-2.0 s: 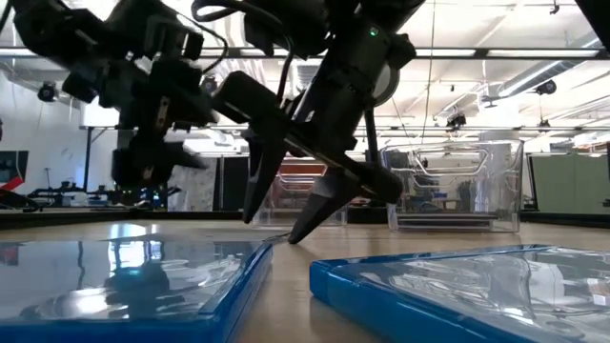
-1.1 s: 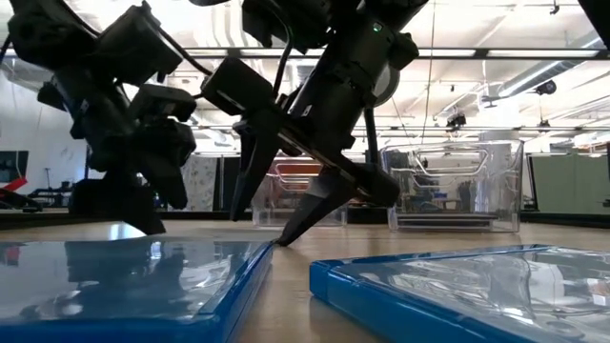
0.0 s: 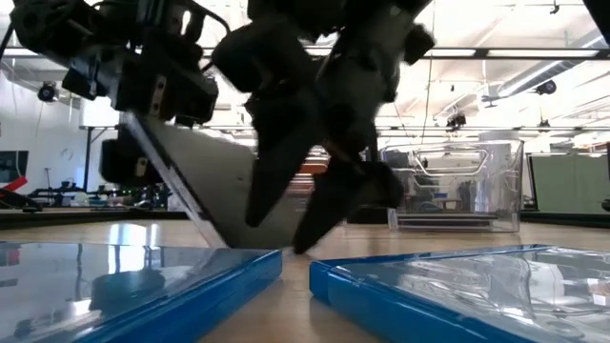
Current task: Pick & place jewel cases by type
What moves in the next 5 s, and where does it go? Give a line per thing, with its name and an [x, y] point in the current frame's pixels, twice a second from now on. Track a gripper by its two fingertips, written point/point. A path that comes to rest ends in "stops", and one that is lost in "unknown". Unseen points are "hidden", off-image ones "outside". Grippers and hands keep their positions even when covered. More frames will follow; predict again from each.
clear jewel case with grey insert: [217, 187] [186, 195] [212, 213] [243, 188] [344, 117] [425, 156] [444, 200] [446, 215] stops
blue plastic disc case: [481, 293] [481, 293] [481, 293] [481, 293] [481, 293] [481, 293] [481, 293] [481, 293] [481, 293] [447, 291] [377, 264]
blue plastic disc case: [119, 291] [119, 291] [119, 291] [119, 291] [119, 291] [119, 291] [119, 291] [119, 291] [119, 291] [89, 288] [66, 285]
robot's left gripper: [198, 149]/[211, 103] [167, 185]/[183, 144] [174, 203]/[180, 192] [190, 182]/[191, 182] [329, 66]/[329, 66] [405, 138]/[405, 137] [376, 150]/[390, 139] [262, 73]/[266, 59] [115, 125]/[100, 111] [83, 152]/[65, 142] [141, 145]/[137, 138]
robot's right gripper: [253, 232]/[290, 252] [229, 215]/[262, 234] [223, 186]/[256, 212] [267, 59]/[293, 89] outside/[385, 9] outside/[403, 3] outside/[414, 5] [513, 67]/[523, 97] outside [530, 258]/[496, 297] [288, 147]/[318, 175]

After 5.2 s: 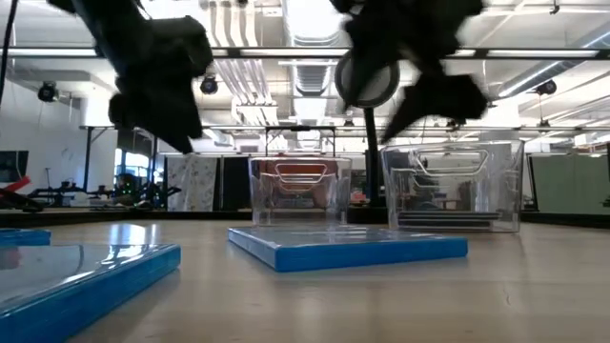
blue plastic disc case: [345, 248] [339, 247] [319, 209] [296, 162] [277, 130] [272, 162] [271, 193] [285, 222] stops
blue plastic disc case: [65, 285] [65, 285] [63, 285] [61, 286] [59, 286] [59, 286] [59, 286] [59, 286] [59, 286] [173, 251] [187, 249]
clear plastic bin: [300, 191] [300, 191] [300, 191] [300, 191] [299, 191] [291, 190] [284, 189] stops
robot's left gripper: [189, 148]/[198, 138] [169, 244]/[174, 231] [209, 274]/[213, 265] [219, 217]/[226, 213] [167, 118]/[175, 111] [163, 115]/[173, 108] [148, 132]/[158, 125] [97, 101]/[77, 74] outside [190, 199]/[178, 204] [90, 227]/[86, 227]
robot's right gripper: [342, 115]/[374, 143] [394, 218]/[432, 247] [274, 115]/[302, 164] [304, 145]/[328, 173] [309, 71]/[310, 73] [302, 116]/[303, 117] [294, 155]/[308, 162] [320, 55]/[333, 87] [347, 61]/[353, 106] [346, 119]/[374, 148] [304, 187]/[337, 213]

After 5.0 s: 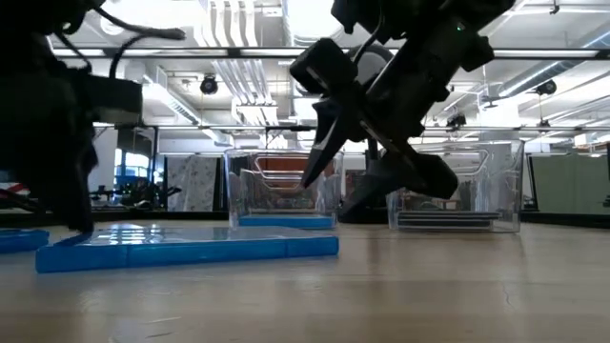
clear jewel case with grey insert: [446, 215] [446, 215] [446, 215] [465, 215] stops
blue plastic disc case: [187, 249] [265, 251] [322, 241] [303, 250] [249, 175] [283, 279] [288, 280] [289, 280] [322, 199] [315, 135] [284, 100]
clear plastic bin: [453, 187] [453, 187] [453, 187] [468, 187] stops
robot's left gripper: [90, 227]/[86, 227] [126, 269]/[120, 265] [145, 304]/[136, 305] [160, 264]/[156, 259] [130, 310]/[120, 313] [126, 299]/[117, 298] outside outside outside [183, 204]/[169, 210] [88, 132]/[85, 128]
robot's right gripper: [304, 187]/[337, 213] [320, 199]/[353, 227] [352, 176]/[385, 207] [361, 232]/[394, 251] [299, 113]/[327, 150] [308, 148]/[340, 180] [386, 188]/[395, 209] [424, 214]/[429, 235] [367, 148]/[379, 205] [309, 111]/[314, 125] [276, 95]/[278, 98]

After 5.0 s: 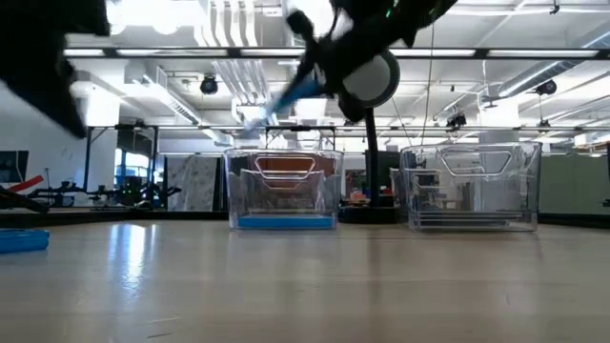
blue plastic disc case: [284, 100] [272, 179] [281, 204] [285, 213] stops
blue plastic disc case: [22, 240] [22, 240] [26, 241] [35, 242] [40, 242] [51, 247] [69, 254] [76, 257] [89, 255] [120, 231] [157, 194]
clear jewel case with dark insert: hidden hidden [11, 226] [22, 226] [29, 226] [40, 228] [59, 232] [67, 233] [75, 211] [101, 179] [133, 149]
robot's left gripper: [88, 132]/[85, 128] outside outside [46, 193]/[21, 188] outside outside [8, 179]/[12, 158] outside outside outside outside
robot's right gripper: [276, 95]/[278, 98] [275, 141]/[295, 158] [274, 82]/[298, 101] [248, 49]/[278, 81] [86, 117]/[126, 168] [83, 117]/[123, 170] [122, 160]/[167, 214] [133, 178]/[167, 222] [123, 190]/[160, 241] [111, 148]/[138, 194] [184, 126]/[185, 127]

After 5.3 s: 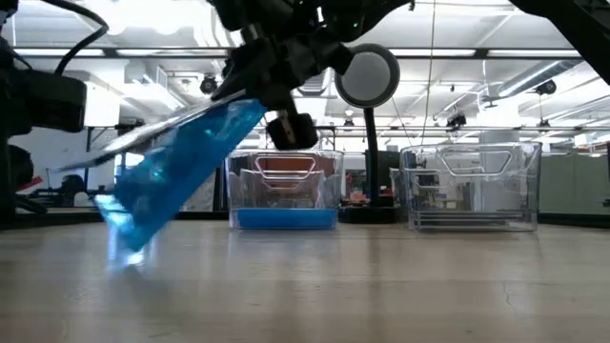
clear jewel case with grey insert: [465, 215] [465, 215] [465, 215] [465, 215] [469, 216] [478, 216] stops
blue plastic disc case: [179, 171] [217, 173] [256, 175] [286, 200] [297, 236] [301, 244] [303, 247] [303, 247] [303, 247] [297, 233] [287, 210]
clear jewel case with dark insert: [152, 131] [179, 137] [199, 103] [285, 50] [424, 82] [472, 142] [487, 175] [481, 188] [474, 201] [472, 206] [472, 206]
clear plastic bin: [468, 187] [468, 187] [468, 187] [468, 187] [472, 187] [481, 187] stops
robot's left gripper: outside [22, 216]/[22, 199] [22, 216]/[22, 200] [22, 216]/[21, 200] [26, 215]/[26, 199] [25, 216]/[31, 198] [36, 213]/[46, 195] [54, 201]/[60, 181] [178, 208]/[185, 195] [226, 235]/[236, 222] [219, 255]/[223, 242]
robot's right gripper: [213, 96]/[213, 97] [236, 112]/[236, 112] [259, 64]/[259, 64] [328, 34]/[328, 34] [459, 28]/[459, 28] [488, 98]/[488, 98] [488, 144]/[486, 145] [445, 103]/[448, 111] [427, 62]/[453, 91] [395, 193]/[444, 226] [351, 242]/[393, 270]

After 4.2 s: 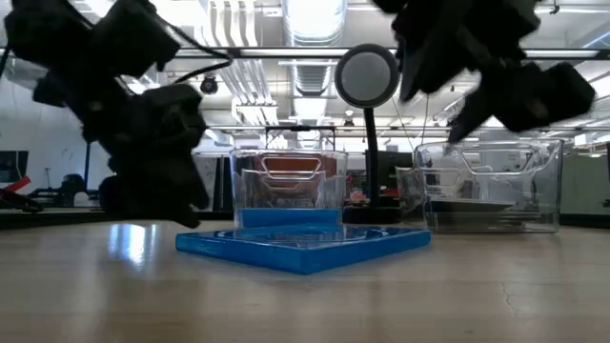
blue plastic disc case: [303, 247] [293, 224] [283, 200] [274, 177] [290, 170] [301, 102] [285, 140] [280, 180] [289, 205] stops
robot's left gripper: [195, 220]/[205, 206] [228, 248]/[237, 236] [206, 262]/[209, 250] [189, 272]/[189, 261] [190, 245]/[188, 235] [103, 210]/[104, 196] [137, 166]/[144, 147] [137, 168]/[144, 150] [138, 167]/[145, 149] [220, 84]/[221, 54] outside
robot's right gripper: [410, 99]/[450, 134] [379, 228]/[425, 257] [329, 217]/[367, 243] [265, 126]/[296, 159] [297, 162]/[299, 164] [309, 53]/[309, 53] [293, 145]/[293, 145] [284, 140]/[301, 154] [365, 77]/[383, 84] outside outside

